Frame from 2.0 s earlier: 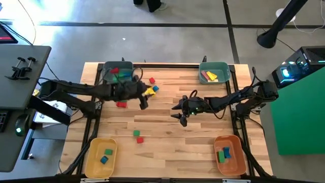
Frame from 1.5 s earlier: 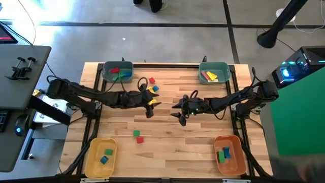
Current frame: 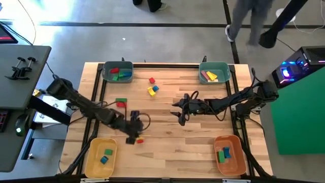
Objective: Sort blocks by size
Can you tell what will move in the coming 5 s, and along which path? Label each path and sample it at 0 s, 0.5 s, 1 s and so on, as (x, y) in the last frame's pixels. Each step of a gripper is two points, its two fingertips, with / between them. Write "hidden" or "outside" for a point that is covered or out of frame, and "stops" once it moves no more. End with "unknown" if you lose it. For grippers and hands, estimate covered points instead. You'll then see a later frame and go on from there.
small red cube: (140, 140) (140, 140) (140, 140) hidden hidden hidden hidden hidden (101, 146) stops
robot's left gripper: (144, 126)/(143, 133) (142, 138)/(141, 145) (141, 137)/(142, 143) (140, 141)/(140, 145) (116, 143)/(116, 146) (107, 151)/(109, 154) (100, 144)/(104, 149) (104, 144)/(108, 150) (130, 106)/(134, 113) (130, 95)/(134, 100) (117, 92)/(122, 97)

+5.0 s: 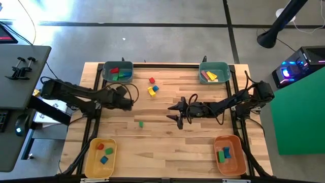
robot's left gripper: (117, 92)/(122, 97) (120, 76)/(126, 80) (141, 67)/(145, 73) (144, 73)/(148, 80) (145, 72)/(148, 78) (149, 72)/(152, 80) (149, 86)/(151, 94) (151, 86)/(153, 94) (149, 87)/(152, 94) (145, 87)/(147, 94) (121, 97)/(126, 101)
robot's right gripper: (166, 116)/(168, 109) (165, 106)/(167, 99) (167, 88)/(171, 82) (168, 86)/(171, 80) (167, 85)/(170, 78) (169, 82)/(172, 75) (174, 82)/(178, 75) (180, 96)/(181, 88) (174, 100)/(175, 92) stops

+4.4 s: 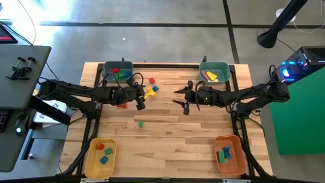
red arch block: (121, 105) (121, 105) (121, 105) hidden hidden (147, 97) (154, 89) (157, 88) (158, 91) hidden hidden
robot's left gripper: (146, 86)/(149, 93) (125, 95)/(130, 100) (118, 105)/(124, 108) (123, 104)/(129, 106) (125, 103)/(126, 103) (145, 100)/(146, 100) (156, 90)/(156, 91) (157, 89)/(157, 89) (158, 89)/(158, 91) (158, 88)/(158, 94) (158, 91)/(158, 98)
robot's right gripper: (172, 100)/(174, 93) (173, 98)/(174, 90) (173, 100)/(175, 92) (173, 100)/(175, 92) (173, 100)/(175, 92) (171, 105)/(171, 97) (159, 96)/(161, 88) (155, 89)/(158, 82) (156, 91)/(157, 87) (188, 115)/(189, 111) (220, 150)/(224, 148)

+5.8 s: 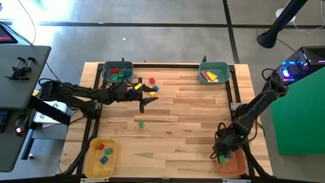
long green block: hidden hidden hidden hidden hidden hidden (144, 112) (157, 124) (157, 124) (157, 124) (161, 118)
robot's left gripper: (158, 91)/(158, 98) (157, 90)/(158, 96) (156, 91)/(157, 97) (135, 94)/(138, 100) (123, 96)/(125, 101) (123, 98)/(126, 101) (143, 104)/(144, 107) (157, 115)/(155, 121) (158, 122)/(156, 130) (156, 120)/(155, 126) (161, 110)/(161, 112)
robot's right gripper: (224, 156)/(233, 152) (207, 118)/(214, 111) (175, 100)/(179, 91) (175, 97)/(177, 89) (176, 100)/(179, 92) (177, 100)/(180, 92) (177, 101)/(180, 93) (177, 101)/(180, 93) (176, 104)/(179, 97) (172, 114)/(174, 105) (168, 118)/(169, 109)

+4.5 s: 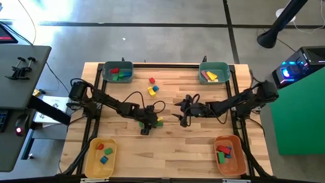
long green block: (157, 124) (161, 118) (166, 112) (166, 111) (166, 111) hidden hidden hidden hidden hidden hidden
robot's left gripper: (156, 120)/(155, 126) (161, 110)/(161, 112) (165, 110)/(165, 112) (165, 110)/(165, 112) (164, 106)/(164, 113) (165, 103)/(165, 111) (165, 103)/(165, 111) (165, 103)/(165, 111) (165, 103)/(165, 111) (165, 102)/(166, 110) (160, 94)/(163, 102)
robot's right gripper: (172, 114)/(174, 105) (168, 118)/(169, 109) (165, 115)/(166, 107) (165, 115)/(166, 111) (172, 111)/(172, 108) (206, 86)/(208, 85) (209, 76)/(212, 75) (209, 75)/(213, 74) (213, 70)/(217, 68) (208, 71)/(211, 69) (184, 87)/(187, 82)

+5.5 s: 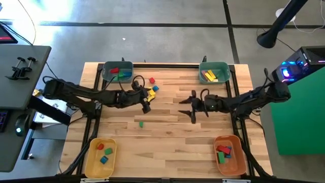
yellow arch block: (151, 91) hidden hidden hidden (167, 94) (170, 93) (169, 94) (181, 104) (214, 145) hidden hidden
robot's left gripper: (151, 89)/(155, 97) (155, 93)/(158, 100) (153, 92)/(156, 98) (159, 99)/(159, 99) (170, 95)/(170, 95) (170, 96)/(170, 96) (170, 94)/(170, 96) (170, 96)/(170, 103) stops
robot's right gripper: (178, 110)/(178, 103) (177, 114)/(179, 105) (176, 114)/(177, 105) (177, 116)/(178, 106) (172, 100)/(176, 91) (168, 97)/(172, 88) (168, 96)/(170, 92) (180, 106)/(182, 102) (217, 152)/(219, 148) (229, 162)/(233, 160) (229, 160)/(235, 157)

